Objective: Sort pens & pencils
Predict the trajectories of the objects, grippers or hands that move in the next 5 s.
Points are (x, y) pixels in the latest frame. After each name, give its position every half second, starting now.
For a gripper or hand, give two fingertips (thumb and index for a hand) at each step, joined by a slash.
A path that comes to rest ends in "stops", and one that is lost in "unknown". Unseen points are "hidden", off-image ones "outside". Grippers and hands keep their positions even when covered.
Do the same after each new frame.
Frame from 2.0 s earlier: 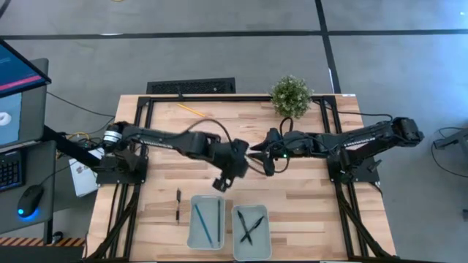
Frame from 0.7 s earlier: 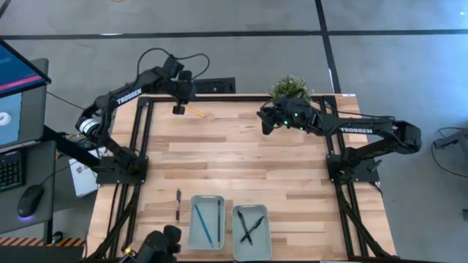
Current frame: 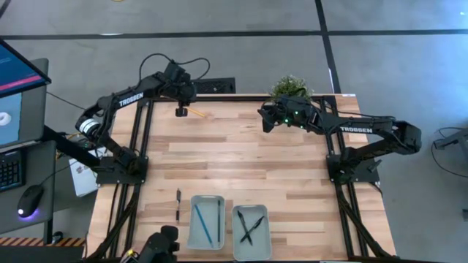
human hand: outside outside outside outside (145, 252)/(135, 251) (150, 249)/(139, 249) (151, 251)/(139, 251) (151, 251)/(139, 251) (152, 251)/(140, 250) (154, 251)/(143, 249) (157, 251)/(146, 249)
robot's left gripper: (195, 97)/(195, 101) (192, 93)/(192, 101) (192, 95)/(193, 102) (196, 99)/(195, 107) (195, 104)/(194, 111) (195, 106)/(194, 112) (193, 106)/(193, 113) (192, 104)/(192, 111) (190, 104)/(189, 114) (194, 105)/(193, 114) (198, 107)/(196, 117)

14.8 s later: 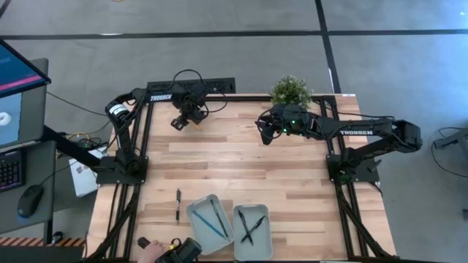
human hand: (165, 247)/(155, 240) (166, 248)/(155, 241) (165, 250)/(155, 243) (163, 252)/(153, 246) (164, 253)/(154, 247) (165, 254)/(154, 247) (164, 255)/(154, 248) (162, 255)/(152, 249) (163, 255)/(152, 251) (165, 257)/(153, 254) outside
robot's left gripper: (193, 117)/(188, 123) (194, 119)/(189, 124) (192, 123)/(187, 129) (192, 123)/(187, 129) (190, 125)/(189, 127) (190, 127)/(190, 127) (191, 127)/(191, 127) (192, 126)/(191, 126) (190, 126)/(190, 126) (192, 121)/(192, 121) (201, 126)/(200, 126)

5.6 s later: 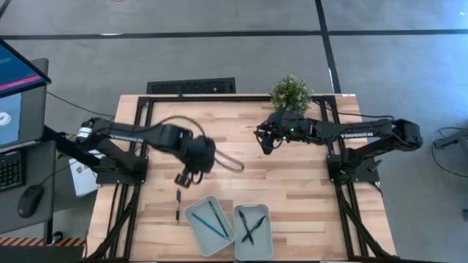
grey tray with pencils: (209, 226) (209, 226) (209, 226) (205, 223) (202, 220) stops
robot's left gripper: (203, 170)/(203, 170) (215, 202)/(215, 202) (217, 219)/(217, 219) (208, 220)/(208, 220) (209, 217)/(209, 218) (213, 218)/(212, 219) (217, 228)/(216, 230) (209, 217)/(208, 218) (208, 193)/(208, 195) (170, 176)/(172, 177) (171, 192)/(173, 192)
robot's right gripper: (254, 132)/(257, 127) (252, 143)/(254, 138) (253, 149)/(256, 143) (254, 154)/(257, 148) stops

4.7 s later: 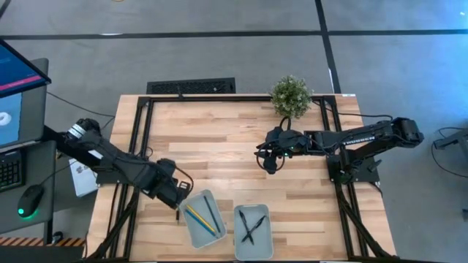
yellow pencil: (201, 218) (202, 219) (204, 220) (212, 223) stops
grey tray with pencils: (202, 218) (203, 219) (205, 220) (214, 222) stops
robot's left gripper: (170, 184)/(172, 184) (175, 198)/(177, 198) (176, 202)/(180, 203) (189, 202)/(196, 204) (187, 201)/(197, 204) (175, 194)/(187, 197) (169, 198)/(181, 199) (168, 202)/(180, 203) stops

